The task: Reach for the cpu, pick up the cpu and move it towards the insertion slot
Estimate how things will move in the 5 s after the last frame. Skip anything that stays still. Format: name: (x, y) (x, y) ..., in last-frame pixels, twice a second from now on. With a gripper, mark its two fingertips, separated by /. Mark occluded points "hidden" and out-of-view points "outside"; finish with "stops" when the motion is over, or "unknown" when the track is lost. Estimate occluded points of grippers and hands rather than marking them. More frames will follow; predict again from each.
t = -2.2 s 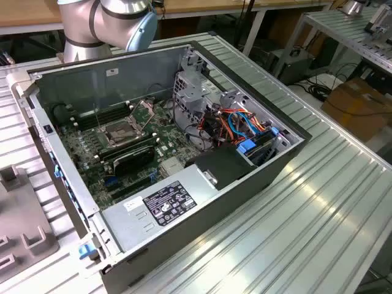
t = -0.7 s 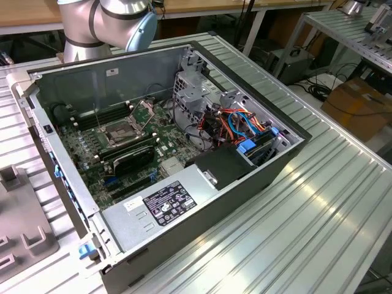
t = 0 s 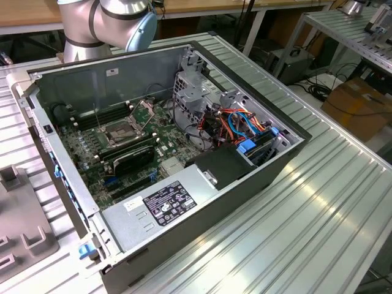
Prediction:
robot gripper: (12, 63)/(4, 65) (11, 63)/(4, 65) (10, 64)/(3, 66) (10, 64)/(2, 66) (9, 64)/(2, 66) (8, 64)/(1, 66) (7, 64)/(0, 66) (4, 64)/(0, 66) (3, 65)/(0, 66) outside outside

